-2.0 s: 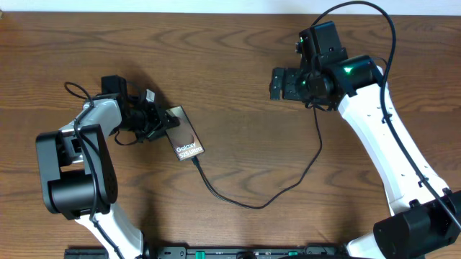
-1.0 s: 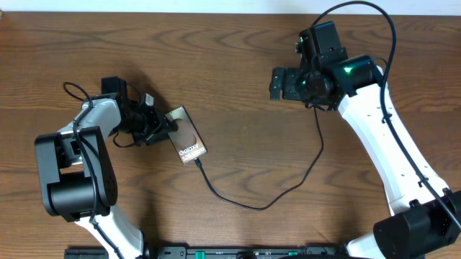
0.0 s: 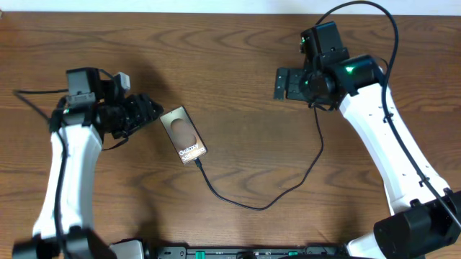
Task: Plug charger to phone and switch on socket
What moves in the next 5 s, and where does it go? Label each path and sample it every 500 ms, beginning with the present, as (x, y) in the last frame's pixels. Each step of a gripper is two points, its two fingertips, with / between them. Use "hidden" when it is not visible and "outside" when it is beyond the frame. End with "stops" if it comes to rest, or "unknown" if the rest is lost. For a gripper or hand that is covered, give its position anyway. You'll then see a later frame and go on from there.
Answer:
robot's right gripper: (280, 87)/(317, 92) (329, 78)/(364, 95) (361, 80)/(397, 95) (377, 82)/(410, 95) (367, 82)/(397, 91) (364, 80)/(393, 87) (362, 83)/(391, 90) (357, 86)/(385, 94) (357, 85)/(384, 94) stops

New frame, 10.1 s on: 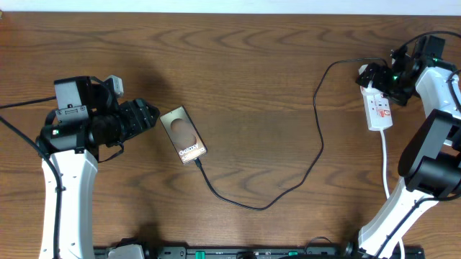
robot's left gripper: (137, 122)/(158, 112) (137, 122)/(158, 112) (137, 122)/(158, 112) (136, 122)/(159, 110) (134, 123)/(161, 110) (134, 123)/(161, 110) (134, 123)/(161, 110) (123, 136)/(155, 123) (114, 158)/(152, 151) (110, 142)/(147, 138) (110, 142)/(147, 138)
robot's right gripper: (357, 82)/(383, 95) (356, 79)/(381, 94) (352, 85)/(379, 99) (377, 76)/(412, 91) (401, 73)/(445, 90) stops

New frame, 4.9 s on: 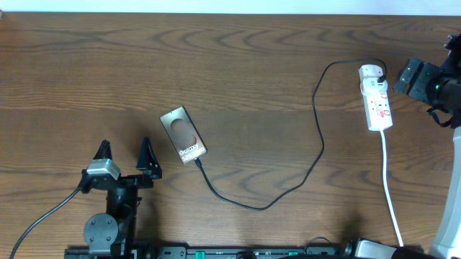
robot's left gripper: (109, 141)/(146, 138) (118, 148)/(152, 143) stops
robot's right gripper: (402, 75)/(445, 91) (402, 75)/(445, 91) (402, 75)/(445, 91) (402, 75)/(445, 91) (405, 75)/(450, 92) (455, 64)/outside (396, 106)/outside (344, 139)/(389, 136) (334, 149)/(375, 145) stops

